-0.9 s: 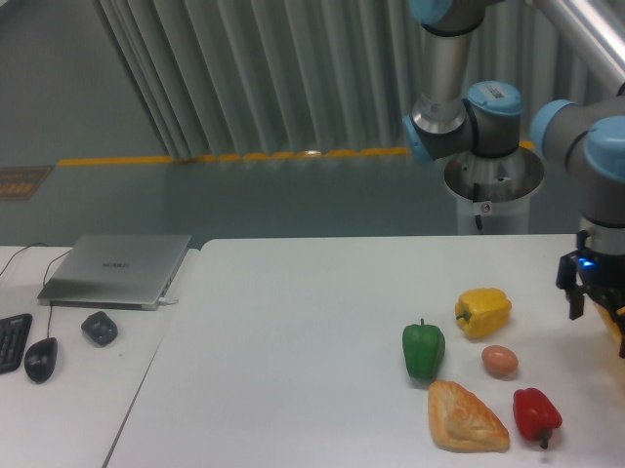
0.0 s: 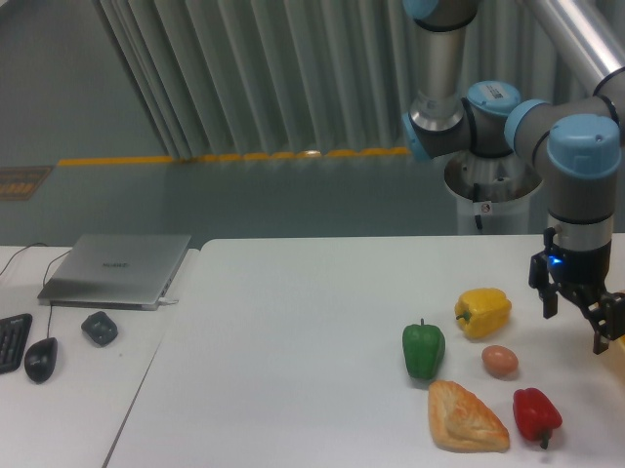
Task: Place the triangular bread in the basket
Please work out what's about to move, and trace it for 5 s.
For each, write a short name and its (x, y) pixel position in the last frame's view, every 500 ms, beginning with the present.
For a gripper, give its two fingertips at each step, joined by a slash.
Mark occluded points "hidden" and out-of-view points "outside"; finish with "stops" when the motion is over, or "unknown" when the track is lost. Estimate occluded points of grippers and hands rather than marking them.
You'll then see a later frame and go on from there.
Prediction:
triangular bread: (465, 420) (465, 420) (465, 420) (465, 420) (465, 420) (465, 420) (465, 423) (466, 426) (470, 414) (495, 383) (543, 353)
gripper: (598, 349)/(550, 317) (580, 356)/(528, 328) (537, 356)/(493, 327) (517, 387)/(469, 362) (508, 407)/(453, 389) (499, 421)/(442, 412) (499, 420)/(445, 414) (479, 424)/(462, 422) (479, 415)/(469, 413) (503, 379)/(492, 375) (549, 350)/(540, 342)

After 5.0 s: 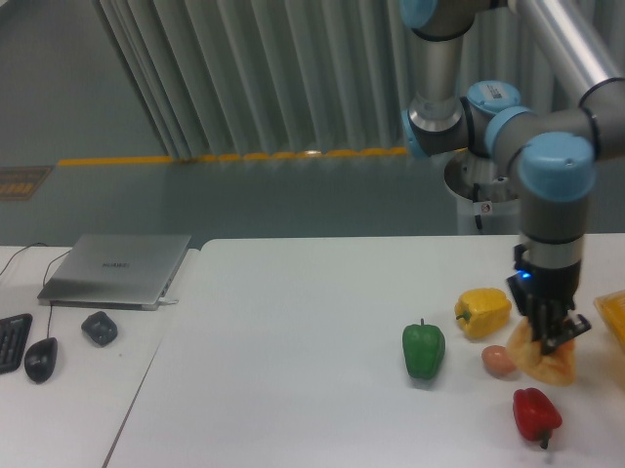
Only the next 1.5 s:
gripper: (549, 350)/(540, 342) (623, 329)/(616, 319) outside outside

